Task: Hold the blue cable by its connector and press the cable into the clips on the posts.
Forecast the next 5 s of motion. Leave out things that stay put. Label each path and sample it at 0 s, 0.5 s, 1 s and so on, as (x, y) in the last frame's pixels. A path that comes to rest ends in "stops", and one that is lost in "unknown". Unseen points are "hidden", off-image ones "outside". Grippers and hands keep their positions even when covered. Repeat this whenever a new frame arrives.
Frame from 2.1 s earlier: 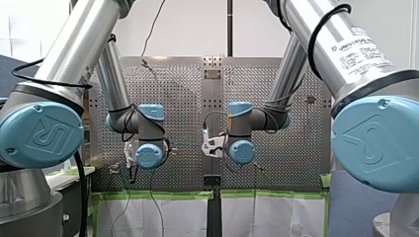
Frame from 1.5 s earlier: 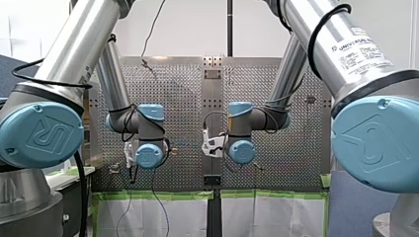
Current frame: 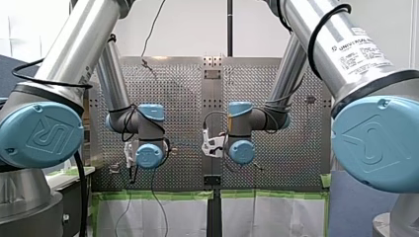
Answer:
blue cable: (165, 166) (165, 166) (165, 166) (164, 168) (162, 170) (161, 171) (161, 172) (163, 169) (165, 158) (163, 144) (158, 136)
robot's left gripper: (165, 144) (165, 144) (165, 144) (165, 144) (163, 155) (163, 156) (163, 156) (169, 156) (165, 142) (161, 121) (157, 95)
robot's right gripper: (223, 141) (223, 141) (223, 140) (223, 140) (223, 141) (223, 142) (222, 149) (223, 146) (218, 121) (214, 92) (212, 88)

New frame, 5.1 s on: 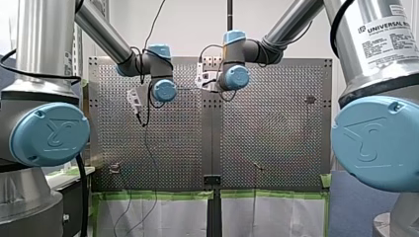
blue cable: (156, 135) (143, 133) (133, 131) (131, 130) (130, 130) (128, 131) (127, 132) (126, 132) (125, 133) (127, 135) (128, 136)
robot's left gripper: (156, 90) (144, 72) (133, 64) (133, 63) (130, 65) (126, 63) (128, 65) (127, 66) (129, 65) stops
robot's right gripper: (212, 86) (207, 86) (193, 80) (190, 61) (190, 44) (187, 52) (187, 57) (188, 59) (191, 62) (194, 65) (196, 66)

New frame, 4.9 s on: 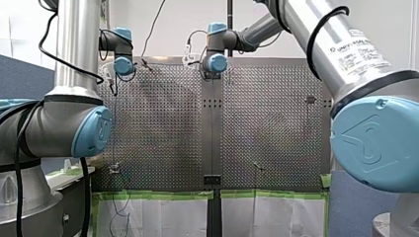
blue cable: (128, 136) (129, 137) (129, 137) (130, 137) (131, 137) (136, 138) stops
robot's left gripper: (131, 67) (131, 67) (130, 67) (130, 70) (128, 74) (132, 78) (133, 60) (137, 65) (141, 60) stops

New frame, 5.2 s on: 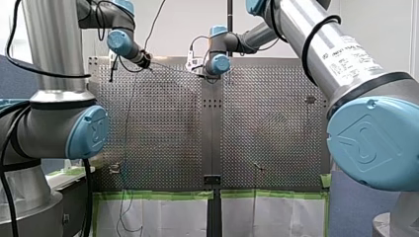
robot's left gripper: (148, 62) (159, 55) (155, 65) (155, 65) (157, 64) (157, 68) (157, 66) (155, 65) (158, 69) (167, 87) (181, 106)
robot's right gripper: (199, 72) (199, 73) (199, 73) (200, 73) (199, 73) (199, 74) (199, 74) (199, 74) (201, 79) (205, 94) (215, 104)

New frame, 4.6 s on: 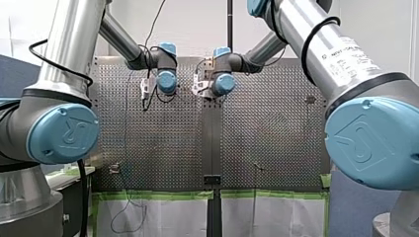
blue cable: (136, 136) (137, 131) (136, 126) (137, 118) (139, 116) (143, 116) (151, 118) (161, 120) (167, 120) (173, 122) (179, 124)
robot's left gripper: (170, 90) (184, 109) (188, 120) (190, 135) (192, 139) (196, 148) (201, 154) (214, 164) (223, 170) (232, 172) (239, 172)
robot's right gripper: (207, 96) (216, 106) (222, 114) (229, 123) (238, 133) (246, 154) (264, 178) (280, 183) (288, 173) (300, 172) (308, 170)

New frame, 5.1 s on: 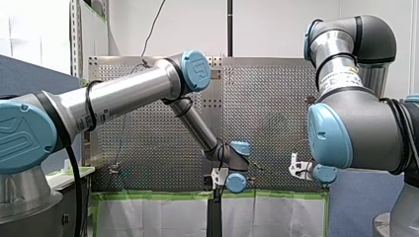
robot's left gripper: (242, 172) (245, 172) (246, 171) (248, 170) (247, 174) (243, 172) (240, 169) (236, 166) (230, 164) stops
robot's right gripper: (309, 171) (313, 169) (314, 170) (311, 173) (309, 172) (308, 170) (306, 167) (302, 164) (302, 161) stops

